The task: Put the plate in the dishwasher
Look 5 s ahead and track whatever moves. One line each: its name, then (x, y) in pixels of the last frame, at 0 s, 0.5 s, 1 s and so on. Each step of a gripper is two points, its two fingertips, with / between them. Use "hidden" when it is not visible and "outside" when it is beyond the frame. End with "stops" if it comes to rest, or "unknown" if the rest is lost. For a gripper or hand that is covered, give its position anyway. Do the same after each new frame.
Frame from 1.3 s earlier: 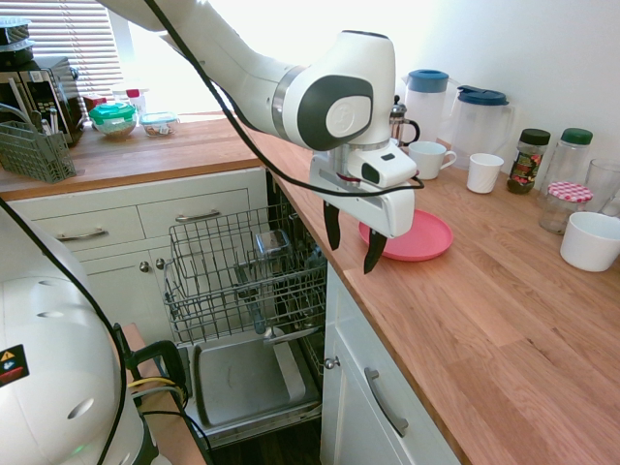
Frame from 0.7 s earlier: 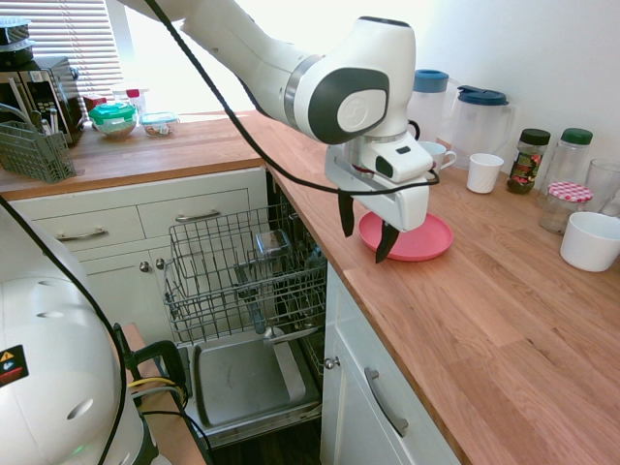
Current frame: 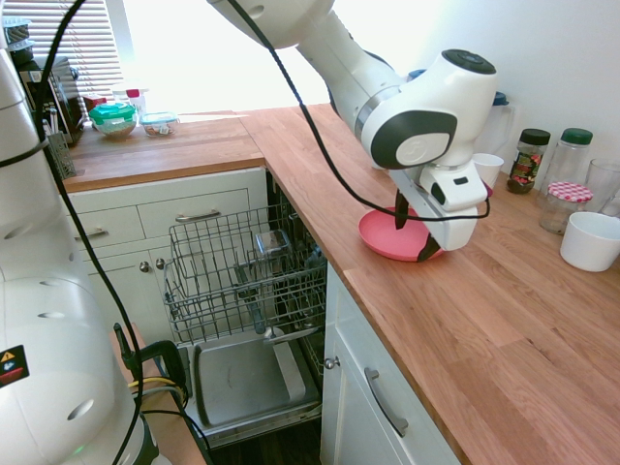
pink plate: (406, 233) (406, 233) (406, 233) (401, 229) (406, 216) (403, 194) (360, 149) (286, 142) (268, 143) (247, 132) (235, 124)
gripper: (422, 259)/(401, 228) (429, 268)/(413, 234) (433, 263)/(418, 229) (429, 255)/(420, 236) (429, 249)/(425, 241) (437, 208)/(436, 207) (387, 133)/(387, 133) (311, 113)/(311, 113) (294, 108)/(294, 108) (255, 91)/(255, 91) (226, 85)/(226, 85)

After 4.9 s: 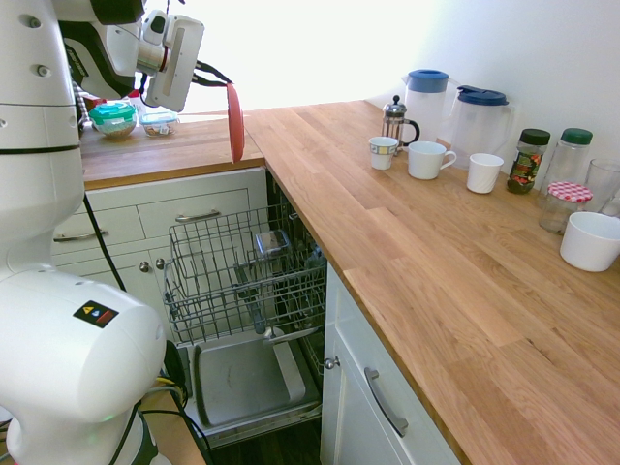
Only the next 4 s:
pink plate: (235, 123) (234, 131) (231, 158) (228, 193) (231, 222) (233, 232) (232, 237) (230, 242) (228, 247)
gripper: (229, 83)/(229, 83) (226, 95)/(226, 95) (235, 124)/(235, 124) (221, 163)/(221, 163) (225, 189)/(225, 189) (231, 199)/(231, 199) (222, 206)/(222, 206) (220, 217)/(220, 217) (220, 216)/(220, 216)

